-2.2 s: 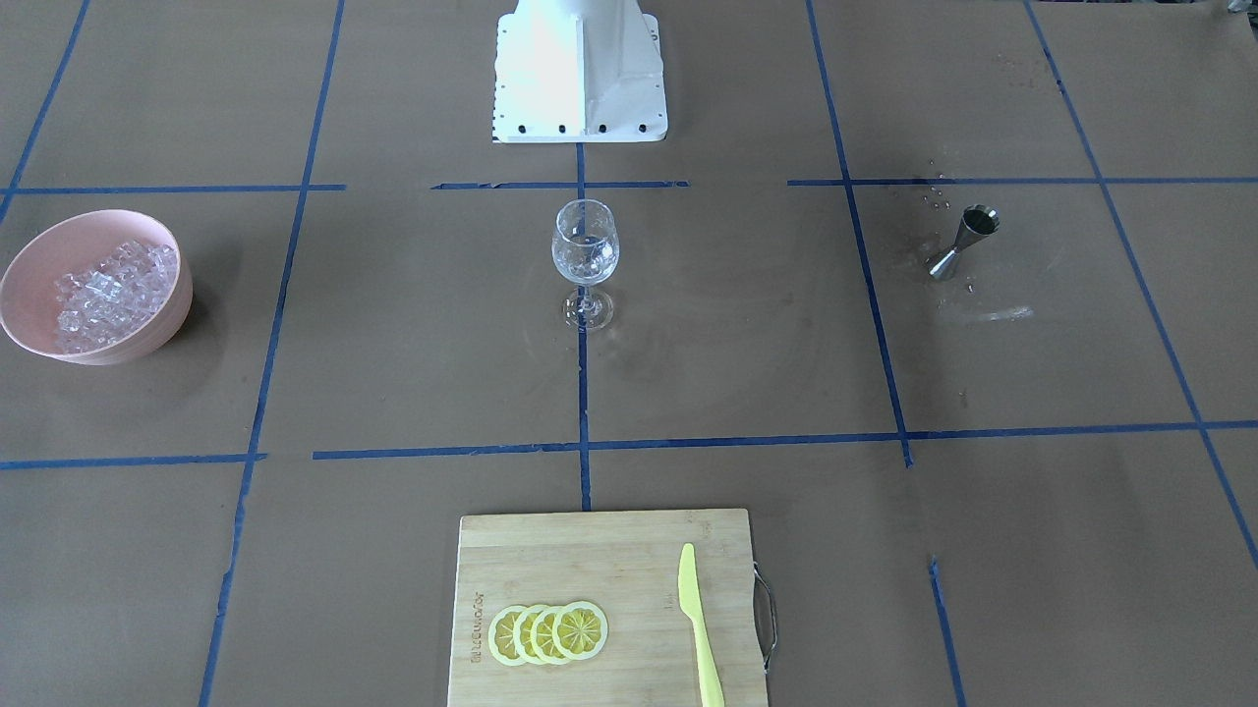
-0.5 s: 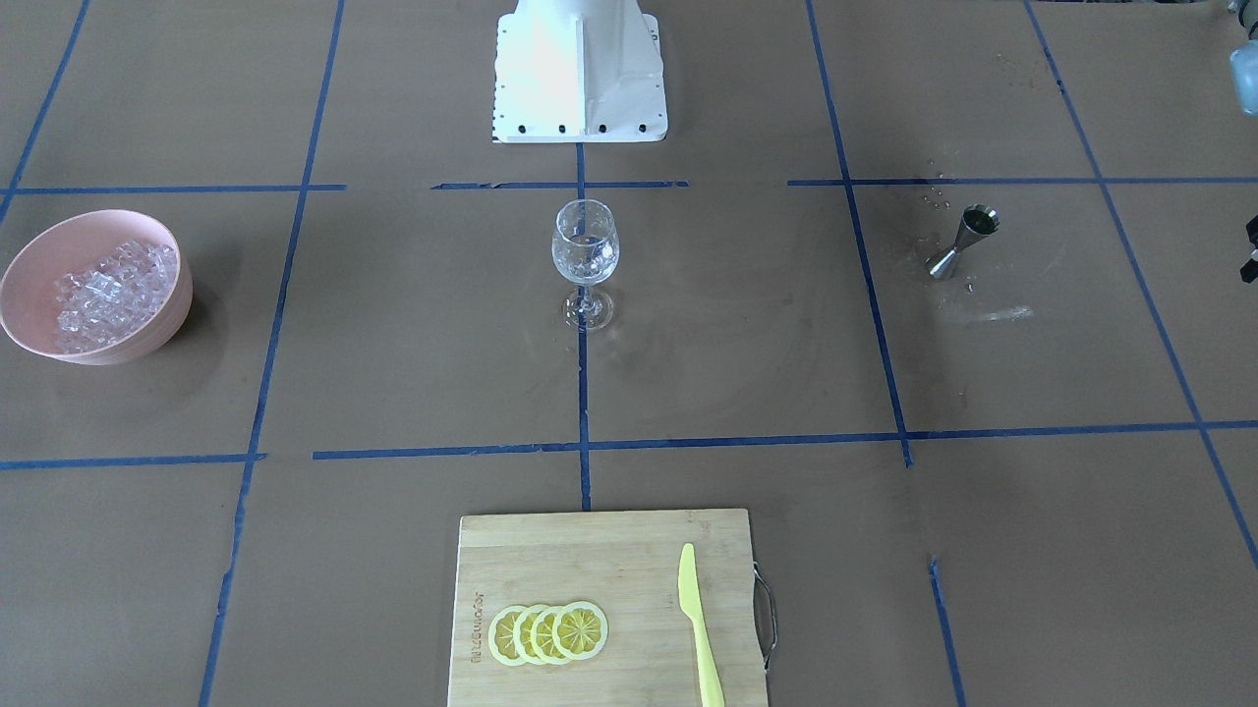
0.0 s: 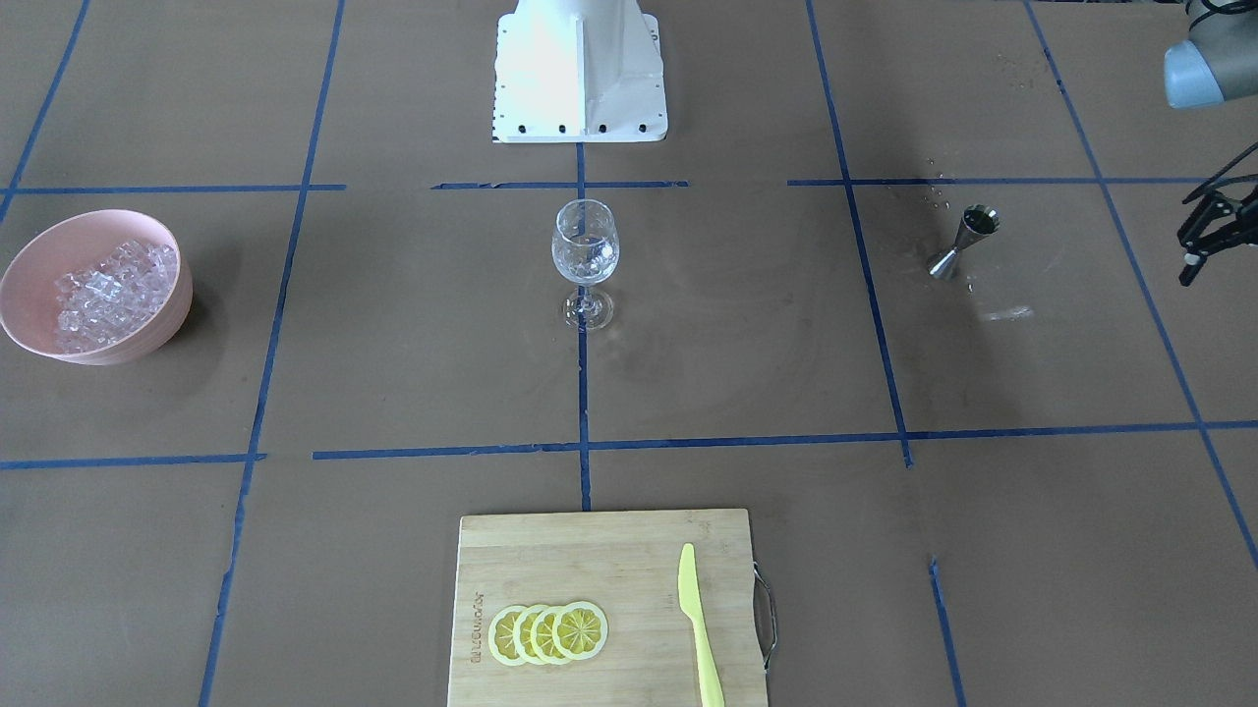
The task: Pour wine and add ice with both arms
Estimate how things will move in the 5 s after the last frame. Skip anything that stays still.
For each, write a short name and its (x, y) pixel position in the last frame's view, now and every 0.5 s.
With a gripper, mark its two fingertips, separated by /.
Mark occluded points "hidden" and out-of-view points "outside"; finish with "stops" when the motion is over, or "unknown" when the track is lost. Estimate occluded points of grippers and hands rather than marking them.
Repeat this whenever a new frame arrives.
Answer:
robot's left gripper: outside/(1193, 284) (1135, 263)/(1071, 241) (1082, 238)/(1021, 209) (1043, 230)/(986, 197) (1012, 235)/(957, 203) (1002, 247)/(942, 223) (989, 260)/(928, 241) (992, 263)/(931, 249) (988, 266)/(941, 256) (975, 266)/(948, 261) (965, 264)/(950, 261)

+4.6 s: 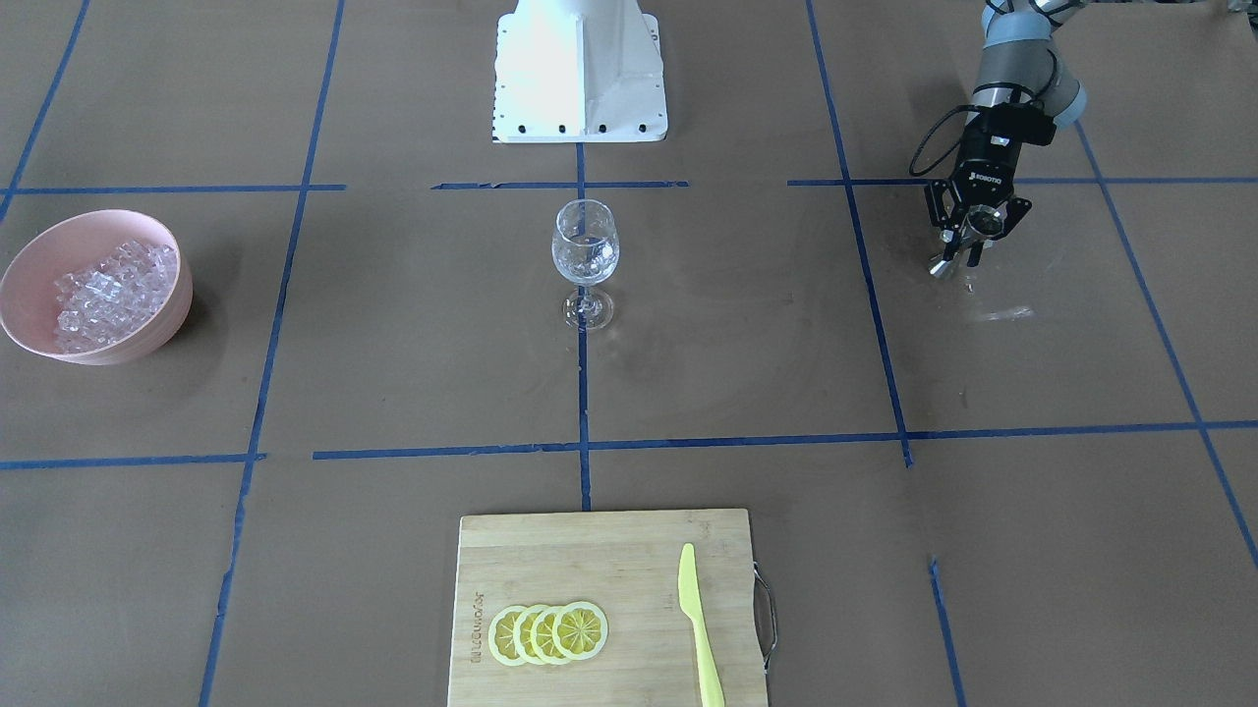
steel jigger: (965, 240) (935, 234) (905, 228) (866, 220) (806, 208) (747, 196) (697, 188) (673, 195) (656, 203) (649, 216) (647, 222)
robot's left gripper: (973, 266)/(947, 260) (964, 264)/(949, 260) (939, 258)/(924, 253) (860, 241)/(846, 235) (787, 228)/(771, 222) (713, 218)/(696, 212) (703, 216)/(686, 210) (676, 224)/(660, 220) (663, 233)/(648, 232) (656, 244)/(643, 243) (647, 249)/(637, 250)

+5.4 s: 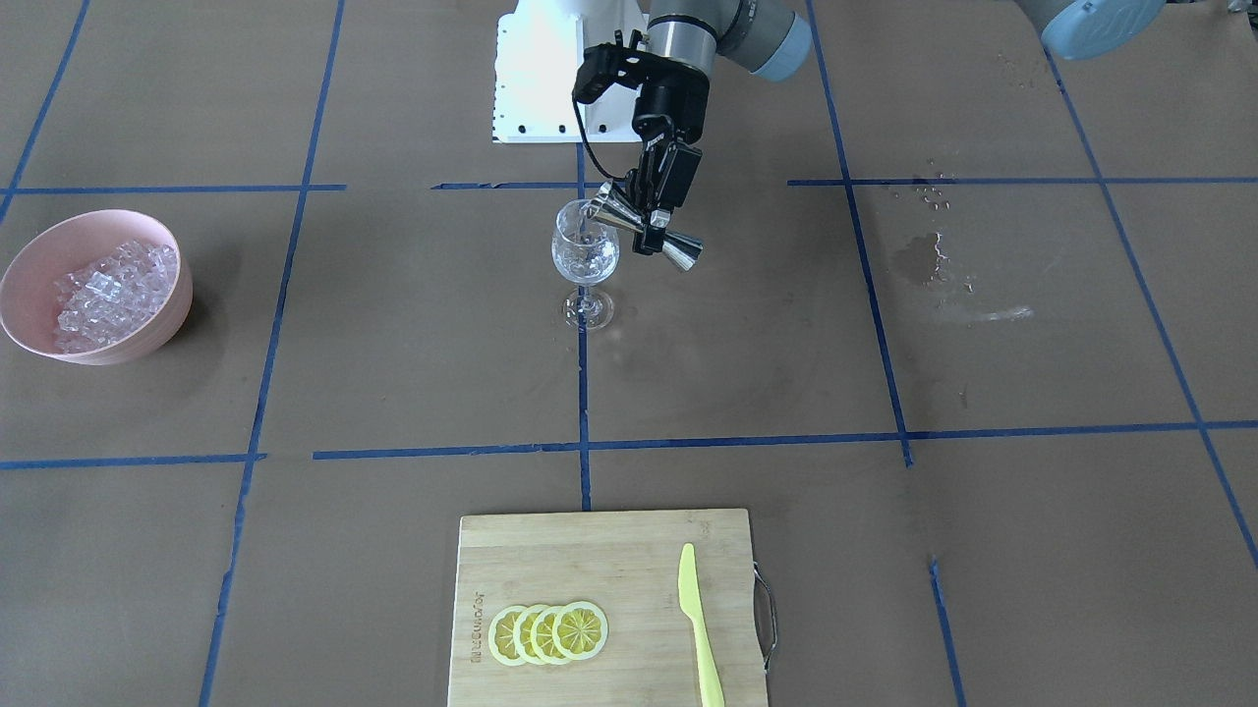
steel jigger: (645, 228) (645, 223) (645, 218) (665, 213) (740, 211) (820, 209) (939, 216) (1033, 223) (1018, 232) (1002, 240) (986, 244)
robot's left gripper: (652, 252)/(644, 255) (654, 246)/(651, 250) (653, 244)/(656, 248) (649, 238)/(650, 243) (685, 235)/(676, 239) (831, 235)/(813, 235) (978, 232)/(959, 231) (1047, 250)/(1028, 249) (1021, 255)/(1004, 251) (999, 266)/(983, 262) (971, 273)/(956, 268)

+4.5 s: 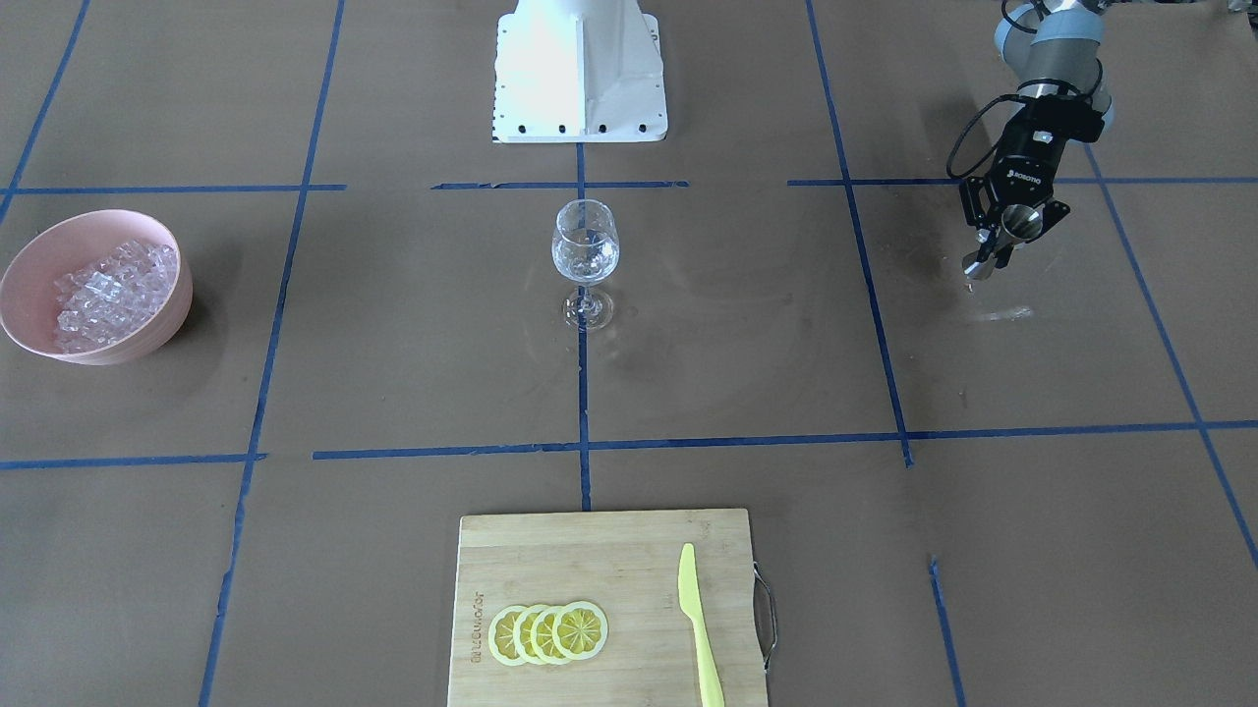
steel jigger: (1003, 240) (986, 244) (970, 248) (962, 248) (954, 249) stops
robot's left gripper: (999, 266)/(984, 262) (971, 273)/(956, 268) (963, 275)/(948, 270) (954, 274)/(939, 268) (947, 274)/(933, 269) (944, 275)/(929, 269) (954, 277)/(920, 264) (968, 275)/(908, 252) (968, 276)/(907, 253) (976, 263)/(916, 239) (1029, 234)/(968, 209)

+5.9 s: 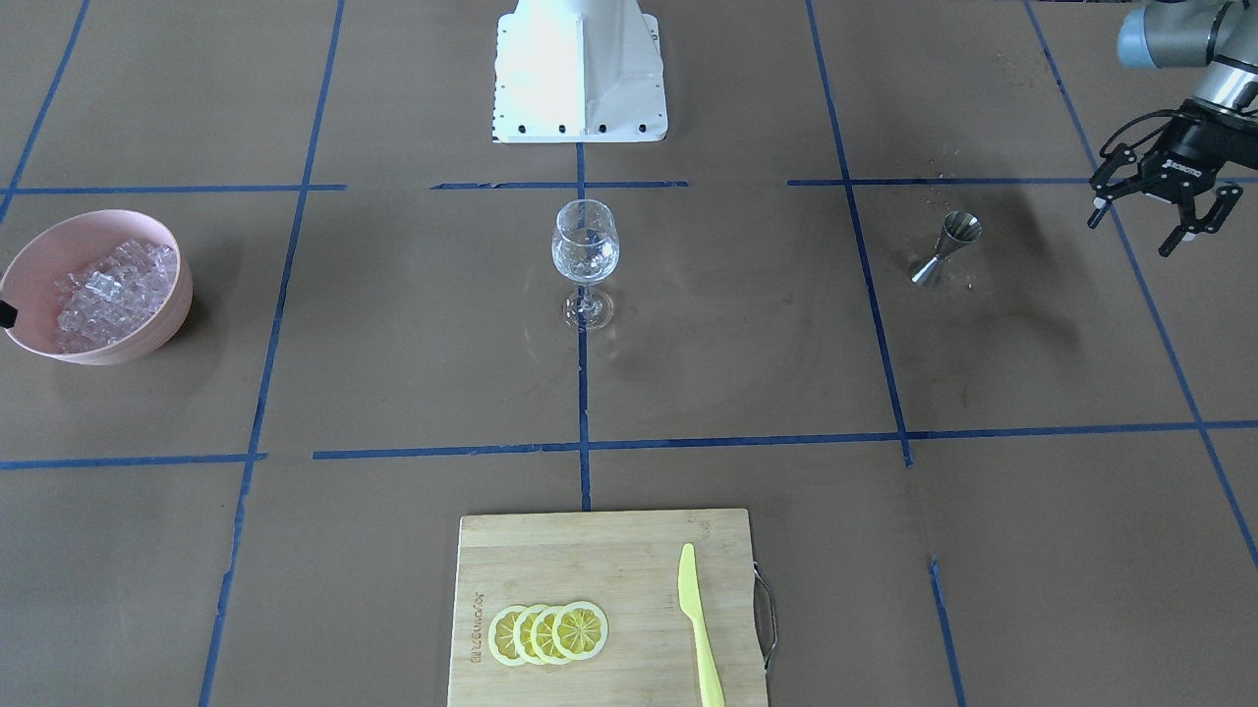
clear ice cube: (102, 287) (102, 287) (102, 287) (102, 287) (102, 287) (106, 282) (110, 277) (114, 271) (341, 242) (480, 233) (535, 242)
robot's left gripper: (1162, 255)/(1095, 228) (1210, 275)/(1146, 246) (1213, 262)/(1153, 237) (1211, 256)/(1153, 231) (1224, 260)/(1164, 237) stops
robot's right gripper: (11, 322)/outside (117, 297)/(42, 301) (121, 280)/(58, 273) (141, 297)/(85, 284) (134, 300)/(80, 287) (125, 304)/(83, 293) (107, 302)/(88, 297) (118, 279)/(101, 276) (339, 264)/(321, 263) (564, 210)/(545, 209) (599, 204)/(578, 203)

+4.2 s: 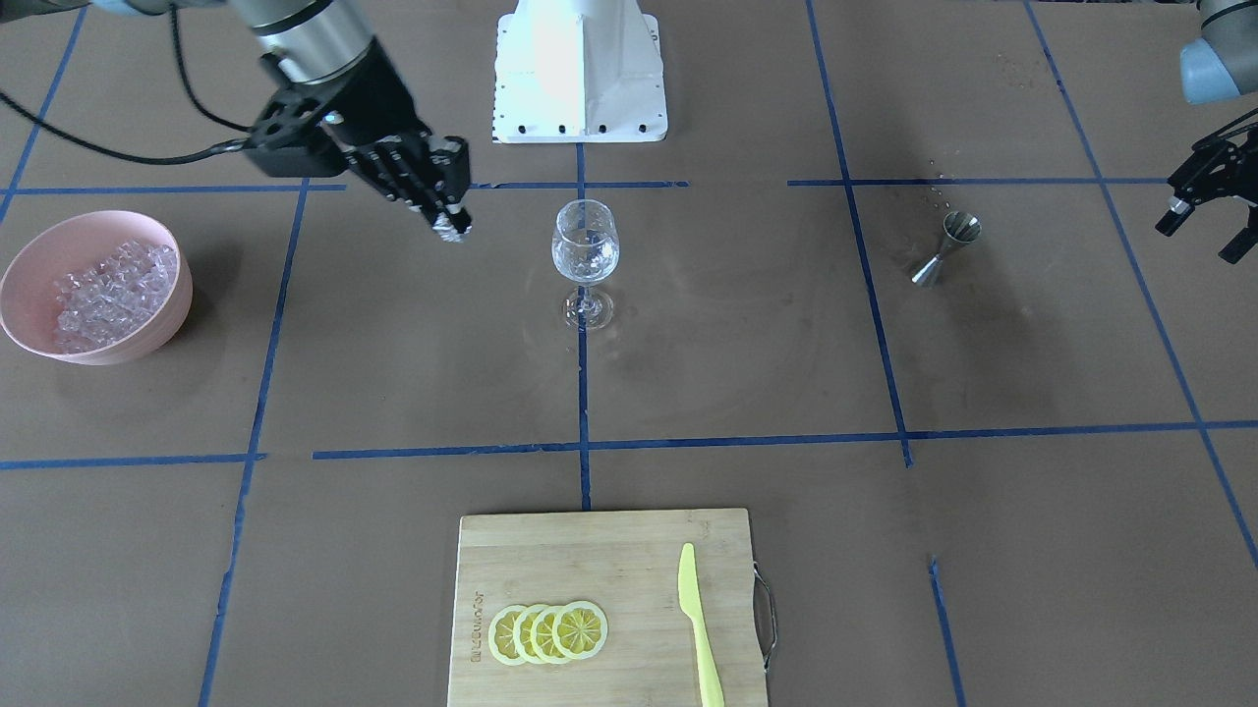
clear ice cube: (450, 228) (505, 237) (559, 245) (584, 249) stops
robot's left gripper: (1226, 259)/(1166, 233) (1225, 259)/(1165, 233) (1226, 259)/(1166, 233) (1239, 267)/(1176, 245) outside/(1193, 270) (1248, 276)/(1182, 254) (1247, 256)/(1187, 232) outside outside outside outside
robot's right gripper: (464, 229)/(446, 229) (591, 207)/(572, 206) (611, 201)/(567, 200) (542, 237)/(481, 228) (292, 312)/(216, 300) outside outside outside outside outside outside

